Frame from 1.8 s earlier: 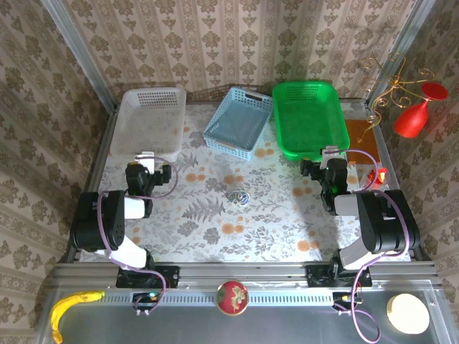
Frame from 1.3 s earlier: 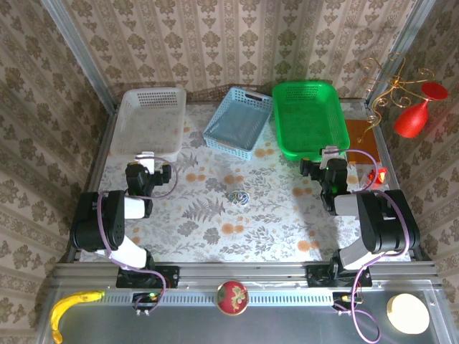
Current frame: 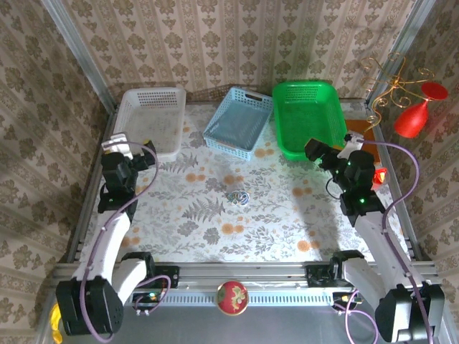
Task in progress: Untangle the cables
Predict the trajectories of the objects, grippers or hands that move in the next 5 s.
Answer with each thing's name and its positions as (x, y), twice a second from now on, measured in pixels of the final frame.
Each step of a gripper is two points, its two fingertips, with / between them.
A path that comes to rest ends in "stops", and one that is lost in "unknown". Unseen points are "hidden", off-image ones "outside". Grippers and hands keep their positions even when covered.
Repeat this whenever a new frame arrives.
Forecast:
robot's left gripper: (118, 148)/(145, 141) (181, 170)/(205, 172) (193, 183)/(217, 184) (194, 183)/(218, 182) (195, 181)/(218, 180) (196, 183)/(218, 181) (196, 182)/(218, 180) (196, 183)/(218, 182) (201, 186)/(224, 186) (204, 189)/(227, 189) (214, 189)/(237, 192)
robot's right gripper: (312, 139)/(332, 146) (260, 182)/(277, 183) (246, 194)/(260, 194) (239, 192)/(251, 190) (238, 188)/(251, 184) (237, 190)/(249, 185) (242, 188)/(250, 185) (245, 186)/(251, 184) (243, 190)/(252, 186) (248, 186)/(249, 186) (251, 187)/(251, 186)

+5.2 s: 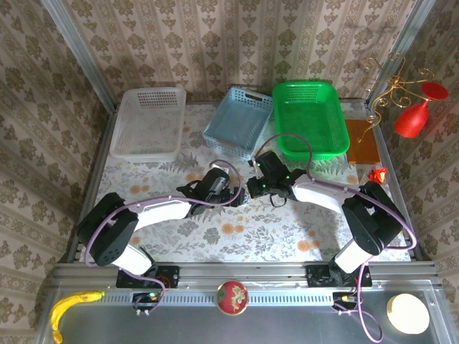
white cable: (245, 195) (246, 188) (248, 182) (247, 180) (244, 181) stops
multicolored cable tangle: (242, 197) (245, 192) (247, 186) (247, 186) (245, 188) (243, 189) stops
robot's left gripper: (216, 188)/(240, 192) (211, 191)/(235, 196) (209, 193)/(233, 198) (200, 182)/(225, 183) (214, 183)/(232, 185) (230, 181)/(242, 185) (233, 178)/(246, 183) (230, 178)/(243, 183) (237, 179)/(246, 183) (242, 180)/(243, 180) (239, 174)/(239, 174)
robot's right gripper: (250, 186)/(251, 186) (251, 171)/(251, 171) (254, 163)/(254, 163) (248, 168)/(249, 168) (246, 167)/(246, 167) (245, 168)/(245, 168) (244, 167)/(245, 167) (244, 168)/(244, 168) (243, 168)/(243, 168) (242, 168)/(243, 168) (245, 167)/(254, 168)

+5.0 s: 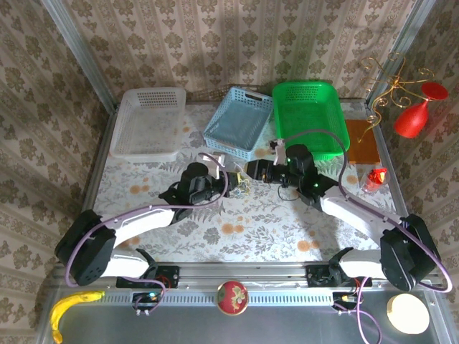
white cable: (242, 178) (240, 183) (238, 182) (237, 182) (237, 181) (235, 179) (235, 178) (236, 177) (238, 172) (238, 169) (238, 165)
robot's left gripper: (239, 174)/(239, 175) (235, 170)/(235, 170) (234, 169)/(234, 169) (234, 169)/(235, 169) (234, 166)/(234, 166) (233, 161)/(233, 161) (233, 161)/(233, 161) (232, 162)/(232, 162) (208, 177)/(222, 174) (221, 181)/(237, 185) (236, 178)/(241, 179)
robot's right gripper: (245, 167)/(254, 168) (245, 183)/(256, 182) (239, 180)/(250, 178) (239, 176)/(245, 175) (238, 177)/(248, 174) (238, 179)/(247, 175) (236, 174)/(246, 170) (241, 170)/(241, 170) (245, 160)/(245, 160) (243, 165)/(244, 165) (239, 157)/(239, 157)

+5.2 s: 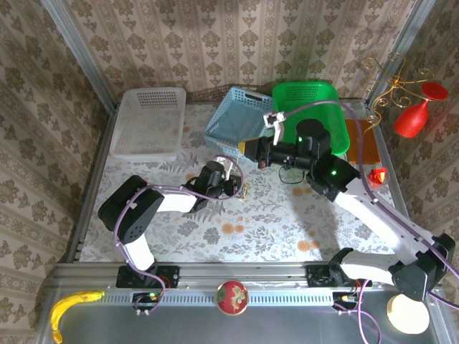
white cable: (237, 164) (256, 151) (276, 136) (290, 127) (292, 130) (294, 133) (296, 135) stops
robot's left gripper: (238, 178)/(240, 179) (232, 188)/(235, 189) (227, 179)/(241, 182) (218, 168)/(239, 172) (215, 166)/(236, 169) (215, 168)/(236, 171) (214, 169)/(236, 172) (201, 185)/(222, 182) stops
robot's right gripper: (239, 145)/(239, 145) (253, 105)/(254, 105) (269, 86)/(269, 86) (286, 80)/(287, 80) (292, 98)/(292, 98) (288, 113)/(296, 114) (280, 114)/(296, 117) (245, 177)/(258, 177) (239, 184)/(248, 184) (235, 183)/(244, 184) (239, 181)/(239, 181)

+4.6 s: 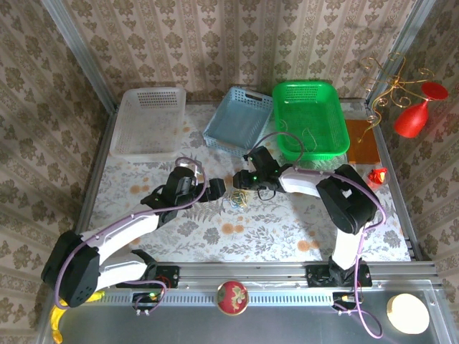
yellow cable: (240, 198) (240, 198) (240, 198) (240, 198) (240, 198) (240, 198) (240, 196) (240, 194) (237, 187) (231, 172) (242, 130)
robot's left gripper: (201, 187)/(222, 184) (200, 187)/(221, 185) (202, 187)/(223, 186) (203, 187)/(224, 186) (203, 186)/(224, 185) (204, 186)/(225, 186) (204, 189)/(225, 189) (215, 189)/(235, 193) (229, 187)/(242, 190) (231, 188)/(238, 190) (229, 192)/(235, 194)
robot's right gripper: (235, 183)/(243, 183) (238, 177)/(238, 177) (235, 173)/(243, 173) (232, 179)/(241, 178) (232, 183)/(241, 182) (234, 182)/(235, 182) (232, 172)/(233, 172) (233, 171)/(233, 171) (232, 169)/(232, 169) (232, 146)/(232, 146) (245, 101)/(245, 101)

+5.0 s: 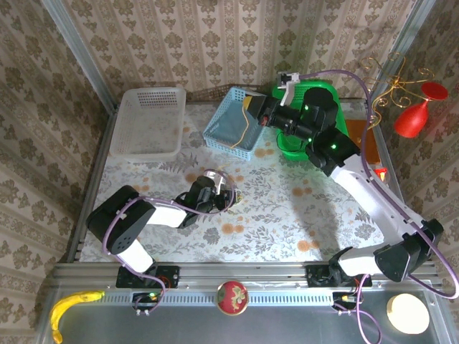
yellow cable: (242, 130) (236, 125) (229, 121) (223, 117) (222, 141) stops
robot's left gripper: (229, 192)/(235, 194) (222, 187)/(239, 191) (207, 174)/(229, 176) (189, 167)/(213, 162) (191, 148)/(213, 140) (206, 118)/(226, 102) (207, 105)/(225, 87) (205, 106)/(221, 87) (194, 122)/(209, 103) (182, 142)/(195, 124) (175, 157)/(190, 141)
robot's right gripper: (245, 100)/(245, 100) (245, 90)/(245, 90) (244, 78)/(244, 78) (239, 80)/(240, 80) (234, 98)/(244, 99) (230, 141)/(240, 141) (224, 180)/(235, 178) (220, 191)/(230, 187) (218, 193)/(229, 189) (221, 194)/(231, 189) (221, 184)/(231, 180)

